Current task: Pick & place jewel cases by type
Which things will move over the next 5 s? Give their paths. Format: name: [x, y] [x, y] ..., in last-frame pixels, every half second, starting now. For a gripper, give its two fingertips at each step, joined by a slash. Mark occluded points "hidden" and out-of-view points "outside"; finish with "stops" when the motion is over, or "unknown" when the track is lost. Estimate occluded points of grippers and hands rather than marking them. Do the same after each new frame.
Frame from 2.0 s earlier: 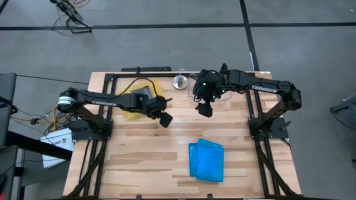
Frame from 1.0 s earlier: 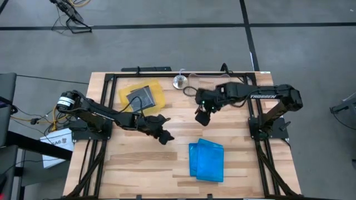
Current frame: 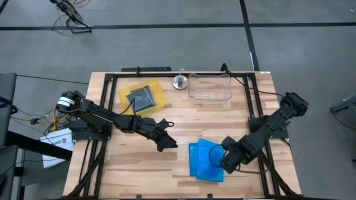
blue wrapped jewel case: [210, 164] [210, 164] [210, 164] [211, 164] [211, 162] [208, 160] [207, 157] [204, 156] [201, 156] [200, 154] [199, 153]
blue wrapped jewel case: [206, 157] [206, 157] [206, 157] [206, 157] [205, 156] [203, 156] [202, 155] [199, 155] [195, 154] [193, 153] [191, 152]
blue wrapped jewel case: [202, 159] [202, 159] [202, 159] [202, 159] [201, 159] [200, 158] [199, 157] [197, 156] [194, 155] [194, 157] [195, 159]
robot's left gripper: [177, 143]/[178, 147] [176, 142]/[179, 143] [191, 155]/[195, 156] [196, 162]/[201, 164] [196, 160]/[201, 162] [201, 158]/[205, 160] [204, 156]/[207, 157] [200, 156]/[204, 157] [195, 155]/[199, 156] [195, 155]/[196, 156] [194, 159]/[194, 159]
robot's right gripper: [231, 161]/[238, 153] [224, 167]/[231, 163] [222, 165]/[228, 161] [219, 166]/[226, 164] [218, 165]/[224, 163] [216, 163]/[223, 161] [215, 160]/[221, 158] [212, 157]/[218, 155] [203, 156]/[208, 154] [199, 161]/[203, 158] [201, 180]/[200, 175]

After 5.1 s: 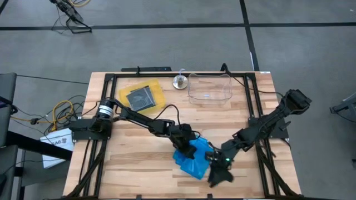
blue wrapped jewel case: [199, 153] [195, 135] [194, 107] [200, 103] [206, 99] [211, 94] [210, 97] [208, 97] [208, 95] stops
blue wrapped jewel case: [191, 152] [188, 145] stops
robot's left gripper: [193, 159]/[194, 159] [186, 137]/[186, 138] [185, 111]/[186, 112] [193, 94]/[193, 95] [199, 91]/[199, 92] [206, 92]/[206, 93] [204, 93]/[204, 96] [203, 94]/[202, 99] [203, 92]/[202, 99] [201, 94]/[201, 101] [201, 99]/[202, 106]
robot's right gripper: [209, 187]/[207, 182] [226, 184]/[224, 178] [216, 168]/[217, 162] [210, 152]/[213, 147] [211, 148]/[215, 144] [220, 150]/[225, 146] [220, 150]/[225, 146] [220, 149]/[224, 145] [219, 148]/[223, 144] [218, 146]/[223, 142] [217, 143]/[221, 139]

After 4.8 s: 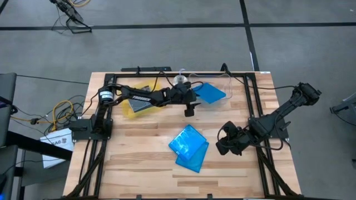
blue wrapped jewel case: [187, 142] [187, 142] [187, 142] [187, 142] [186, 141] [183, 138] [179, 134] [180, 129] [183, 119] [184, 109] [185, 90]
robot's left gripper: [200, 96]/[201, 103] [196, 104]/[197, 111] [177, 123]/[180, 128] [173, 131]/[176, 135] [173, 134]/[176, 137] [176, 137]/[179, 139] [177, 137]/[178, 138] [179, 132]/[179, 132] [180, 124]/[180, 124] [181, 110]/[181, 110] [182, 85]/[182, 85]
robot's right gripper: [217, 144]/[222, 140] [216, 143]/[222, 140] [213, 143]/[219, 143] [200, 154]/[206, 154] [195, 154]/[200, 154] [189, 142]/[195, 142] [186, 138]/[191, 138] [187, 134]/[190, 134] [203, 146]/[204, 145] [211, 155]/[213, 153] [211, 152]/[214, 149]

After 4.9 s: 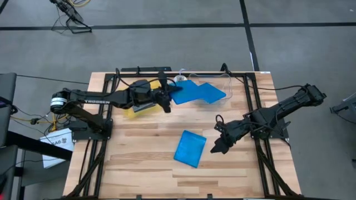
blue wrapped jewel case: [185, 92] [182, 81] [182, 83] [185, 93] [184, 98] [181, 99] [185, 93] [196, 93] [207, 93] [211, 95] [209, 92]
robot's left gripper: [183, 88]/[183, 88] [179, 80]/[179, 80] [182, 88]/[182, 88] [184, 98]/[184, 98] [184, 103]/[184, 103] [180, 104]/[180, 104] [186, 96]/[186, 96] [201, 85]/[201, 85] [206, 91]/[206, 91] [206, 91]/[205, 94] [203, 88]/[204, 97]
robot's right gripper: [211, 152]/[214, 149] [210, 151]/[213, 148] [209, 148]/[212, 145] [208, 145]/[212, 143] [207, 141]/[212, 140] [206, 137]/[211, 137] [208, 134]/[213, 132] [215, 138]/[220, 134] [222, 140]/[227, 135] stops

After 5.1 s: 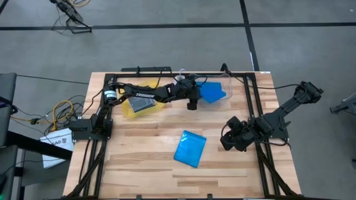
blue wrapped jewel case: [190, 149] [190, 149] [190, 149] [190, 149] [190, 149] [186, 147] [179, 142] [178, 138] [174, 139] [173, 130] [184, 99]
robot's left gripper: [202, 87]/[203, 96] [203, 90]/[204, 99] [193, 107]/[196, 113] [176, 125]/[180, 130] [173, 135]/[178, 137] [172, 137]/[177, 139] [173, 136]/[179, 138] [176, 134]/[180, 135] [175, 136]/[176, 136] [171, 128]/[171, 128] [184, 101]/[184, 103]
robot's right gripper: [222, 138]/[227, 134] [222, 138]/[227, 134] [221, 138]/[226, 134] [221, 147]/[225, 141] [212, 157]/[215, 151] [202, 148]/[205, 142] [188, 136]/[191, 132] [186, 133]/[189, 130] [187, 136]/[189, 132] [196, 131]/[196, 127] [215, 116]/[217, 112]

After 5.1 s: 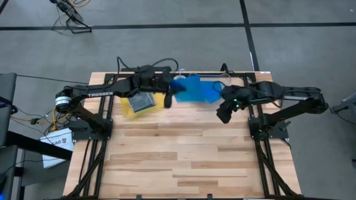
blue wrapped jewel case: [188, 89] [196, 80] [208, 83] [206, 81] [207, 80] [206, 82] [206, 86] stops
robot's left gripper: [186, 88]/[186, 90] [195, 77]/[196, 79] [207, 81]/[207, 83] [205, 80]/[204, 82] [202, 81]/[202, 83] [202, 82]/[202, 89] [202, 83]/[203, 91] [200, 89]/[203, 96] [193, 91]/[196, 98] [189, 93]/[193, 100] [188, 90]/[191, 97]
robot's right gripper: [217, 111]/[219, 107] [222, 108]/[225, 104] [230, 109]/[234, 105] [230, 108]/[234, 105] [230, 106]/[234, 103] [230, 106]/[234, 103] [229, 106]/[233, 103] [223, 108]/[226, 104] [214, 112]/[216, 107] [210, 107]/[211, 102] [207, 104]/[207, 100]

